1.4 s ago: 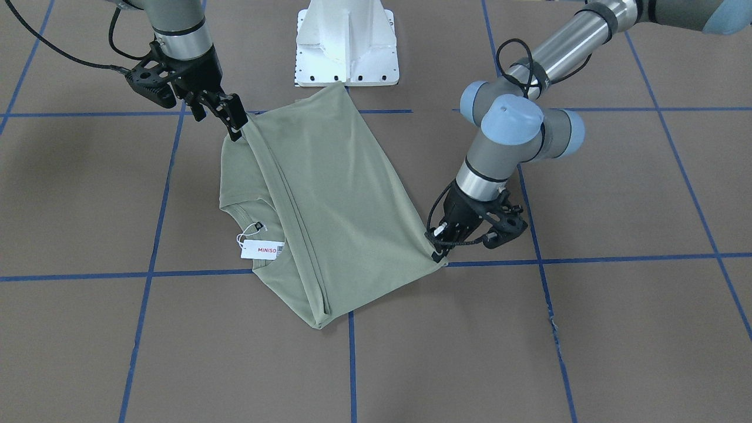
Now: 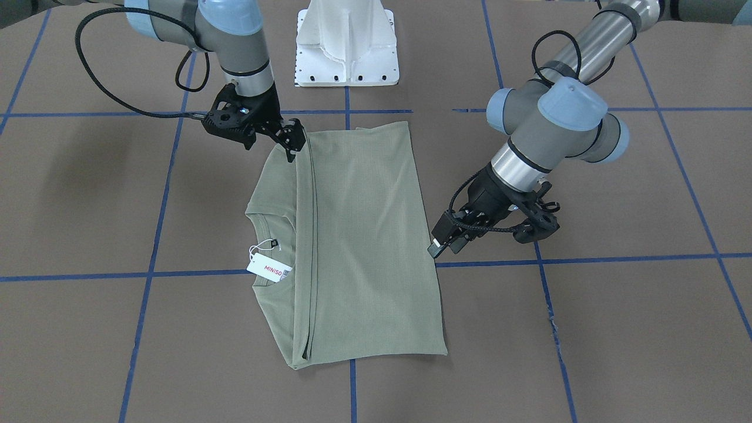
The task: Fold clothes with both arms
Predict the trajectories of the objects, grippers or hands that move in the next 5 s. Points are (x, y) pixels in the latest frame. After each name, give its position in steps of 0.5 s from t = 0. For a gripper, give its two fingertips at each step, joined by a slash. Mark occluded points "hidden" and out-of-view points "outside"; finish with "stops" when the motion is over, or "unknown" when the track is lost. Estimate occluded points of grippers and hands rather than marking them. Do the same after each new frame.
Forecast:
robot's left gripper: (451, 252)/(431, 256) (459, 234)/(440, 237) (461, 234)/(442, 236) stops
robot's right gripper: (290, 159)/(252, 147) (309, 152)/(269, 148) (310, 144)/(271, 144) (315, 142)/(278, 145) (307, 138)/(271, 141) (309, 135)/(272, 138) (300, 137)/(263, 141) (242, 142)/(202, 147) (242, 139)/(202, 143) (304, 171)/(265, 178) (311, 198)/(272, 204)

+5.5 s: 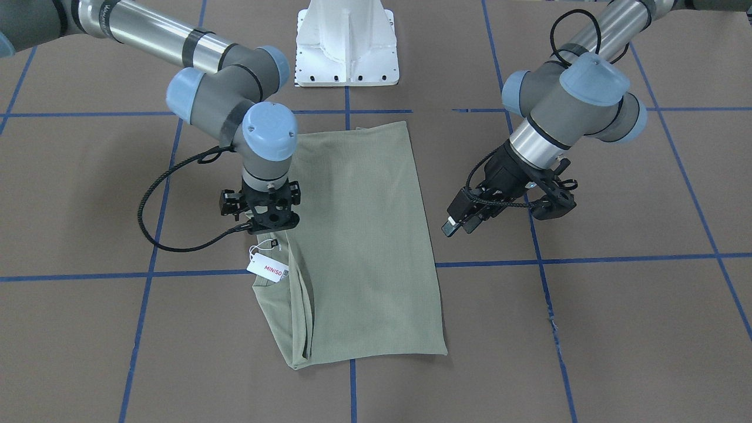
robot's left gripper: (464, 230)/(445, 233) (467, 227)/(448, 229) (469, 227)/(451, 229) (472, 227)/(454, 230) (471, 225)/(453, 227) (469, 223)/(451, 225) (470, 223)/(451, 225) (470, 223)/(452, 225) (470, 223)/(452, 226) (470, 224)/(452, 226) (462, 210)/(445, 213)
robot's right gripper: (243, 202)/(200, 209) (262, 197)/(218, 203) (302, 245)/(259, 252) (298, 267)/(255, 274) (254, 289)/(206, 299) (277, 226)/(230, 225) (293, 175)/(258, 160) (289, 163)/(265, 144) (287, 157)/(266, 140) (281, 151)/(278, 148) (283, 143)/(282, 142)

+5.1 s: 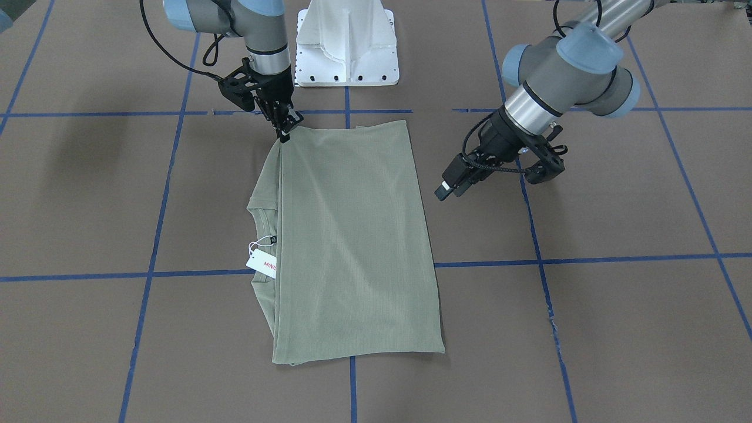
olive green shirt: (347, 243) (347, 243) (347, 242) (345, 236) (342, 223) (339, 210) (337, 209) (336, 221) (335, 232) (334, 236) (334, 240)
robot's left gripper: (454, 195)/(438, 199) (421, 138)/(406, 143) (412, 123)/(399, 128) (411, 124)/(397, 130) (400, 130)/(398, 131) (393, 110)/(392, 110) (382, 61)/(382, 61) (383, 98)/(382, 98) (403, 191)/(402, 192) (414, 250)/(413, 250) (455, 291)/(437, 297)
robot's right gripper: (284, 140)/(283, 139) (285, 137)/(284, 136) (284, 137)/(283, 136) (284, 137)/(283, 136) (284, 137)/(283, 136) (288, 124)/(287, 123) (283, 87)/(282, 86) (266, 129)/(265, 129) (261, 207)/(260, 206) (264, 259)/(262, 258) (231, 306)/(205, 290)

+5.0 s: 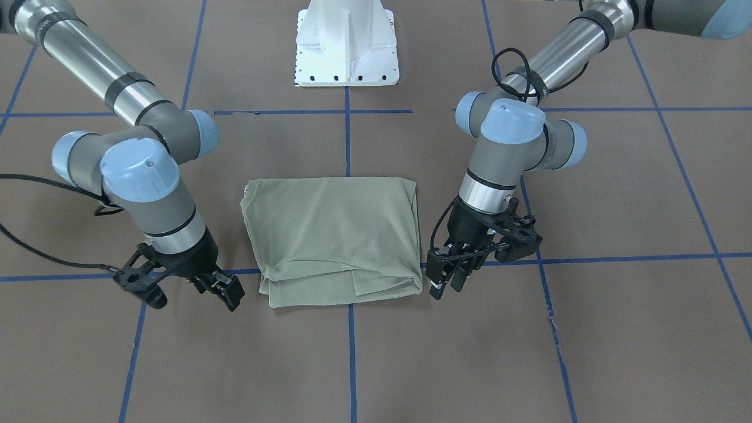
robot's left gripper: (454, 291)/(436, 297) (527, 272)/(505, 271) (676, 251)/(647, 244) outside outside outside outside outside stops
robot's right gripper: (233, 305)/(207, 290) (138, 315)/(98, 300) (15, 296)/outside outside outside outside outside (19, 191)/outside (3, 179)/outside outside outside

